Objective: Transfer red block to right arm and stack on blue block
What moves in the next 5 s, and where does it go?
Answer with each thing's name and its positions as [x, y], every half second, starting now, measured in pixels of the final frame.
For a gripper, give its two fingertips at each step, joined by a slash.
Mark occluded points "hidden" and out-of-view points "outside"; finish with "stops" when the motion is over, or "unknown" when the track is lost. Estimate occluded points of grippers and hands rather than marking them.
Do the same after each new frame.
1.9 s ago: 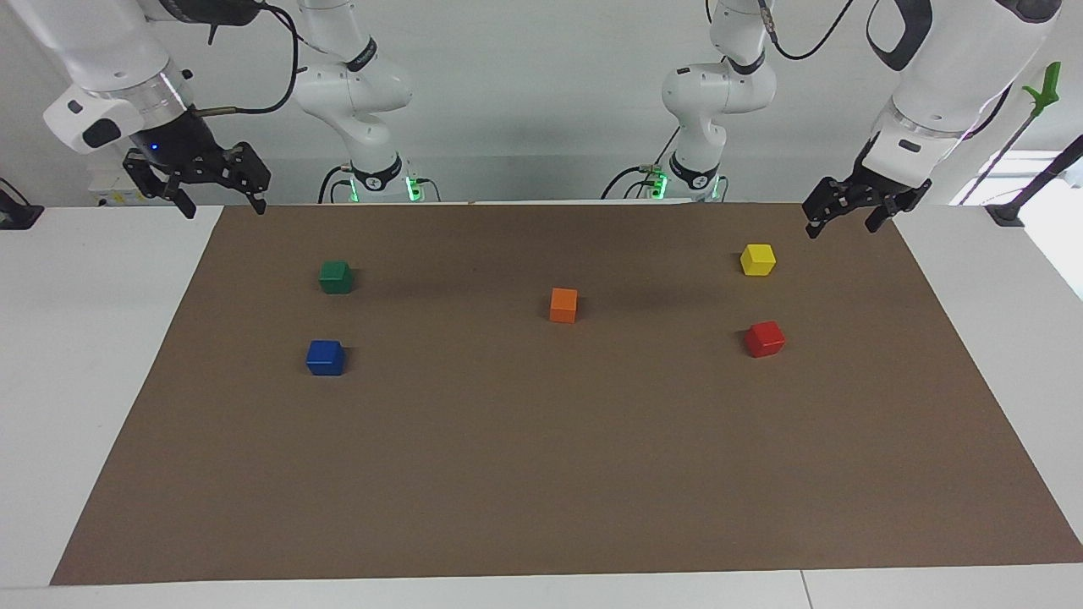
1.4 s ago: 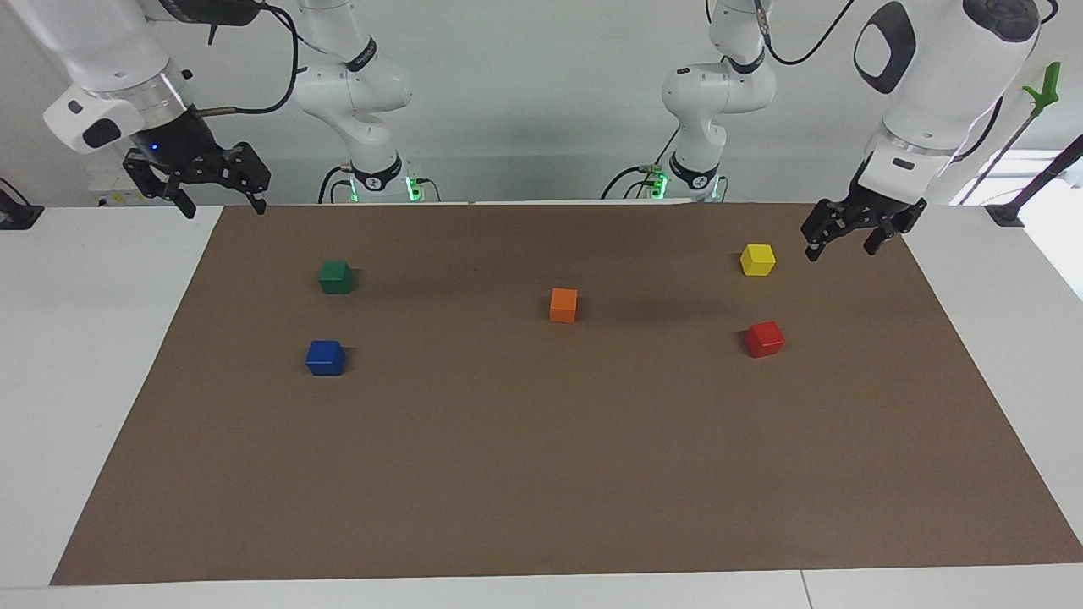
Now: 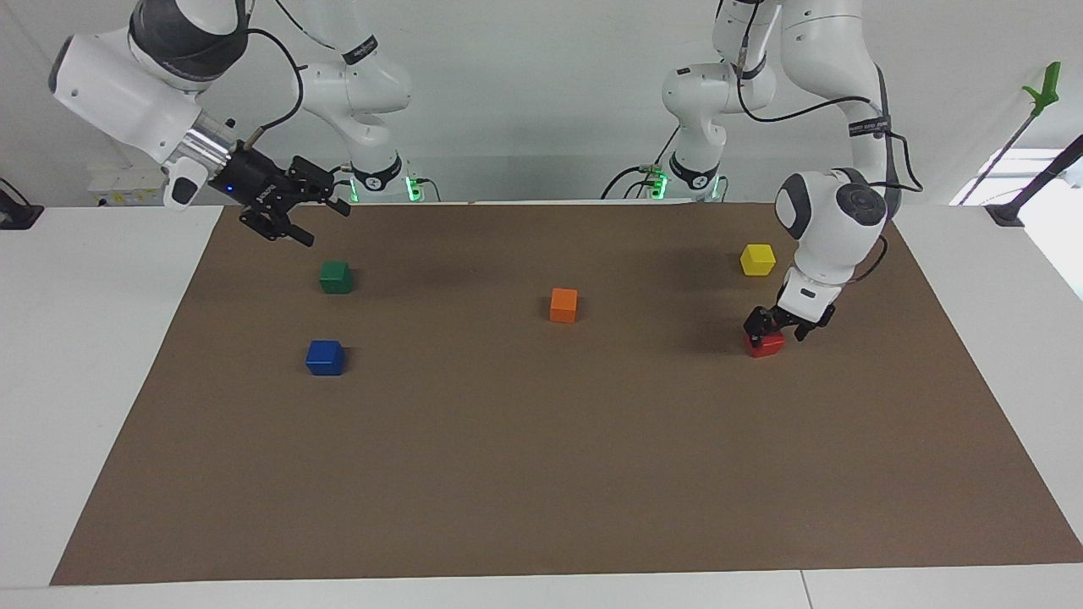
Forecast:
red block: [765, 338] [763, 338] [740, 320] [596, 197] [515, 168] [493, 166] [496, 166] [495, 170] [489, 178] stops
robot's left gripper: [752, 347]/[793, 340] [750, 347]/[772, 340] [691, 300]/[710, 286] [599, 217]/[606, 198] [506, 184]/[508, 163] [493, 183]/[495, 164] [497, 187]/[499, 167] [497, 186]/[498, 167] [515, 185]/[515, 150] [610, 207]/[609, 171] [793, 247]/[784, 216]
robot's right gripper: [347, 245]/[368, 210] [397, 256]/[397, 215] [432, 237]/[404, 198] [463, 214]/[425, 182] [492, 198]/[449, 174] [514, 184]/[470, 164] [520, 177]/[485, 160] [517, 171]/[490, 158] [508, 173]/[483, 161] [512, 180]/[488, 167] [523, 200]/[507, 181]

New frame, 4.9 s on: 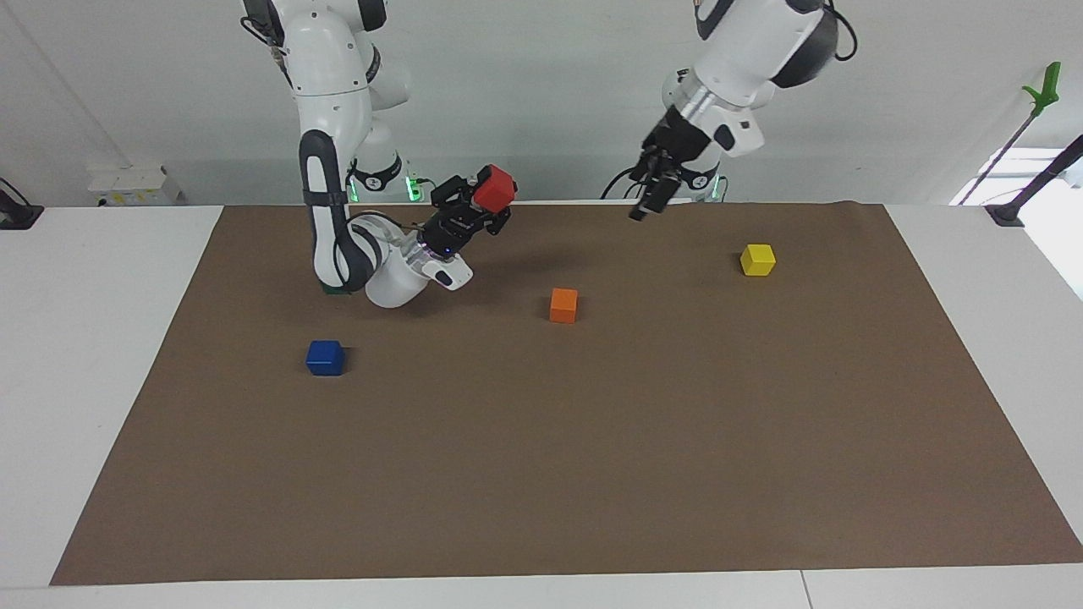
red block: [494, 189] [490, 177] [445, 183] [392, 195] [337, 231] [318, 295] [316, 333] stops
robot's left gripper: [757, 245]/[751, 212] [798, 246]/[817, 222] [825, 256]/[872, 238] [827, 253]/[877, 239] [817, 251]/[868, 237] [802, 244]/[853, 232] stops
robot's right gripper: [521, 197]/[502, 180] [516, 185]/[511, 161] [470, 169]/[481, 144] [396, 203]/[420, 186] [324, 237]/[355, 230] [308, 306]/[337, 303] [306, 340]/[335, 338] [309, 344]/[338, 342] [306, 343]/[334, 343] [291, 341]/[338, 341] [265, 331]/[318, 330]

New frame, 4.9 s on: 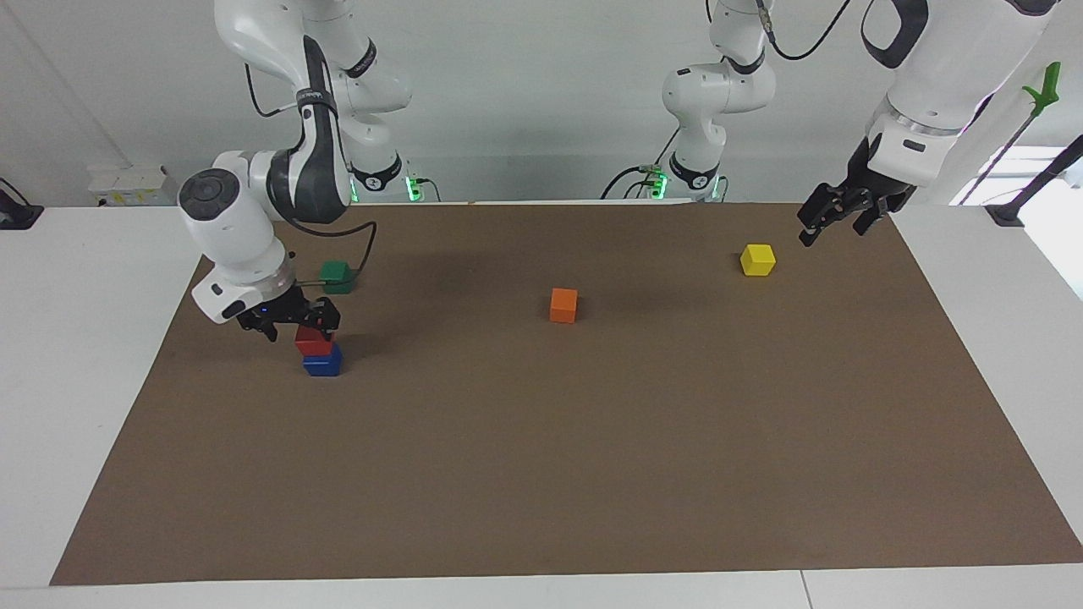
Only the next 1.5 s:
robot's right gripper: [272, 336]/[324, 336] [241, 288]/[300, 284] [219, 235]/[280, 231] [211, 236]/[274, 233]

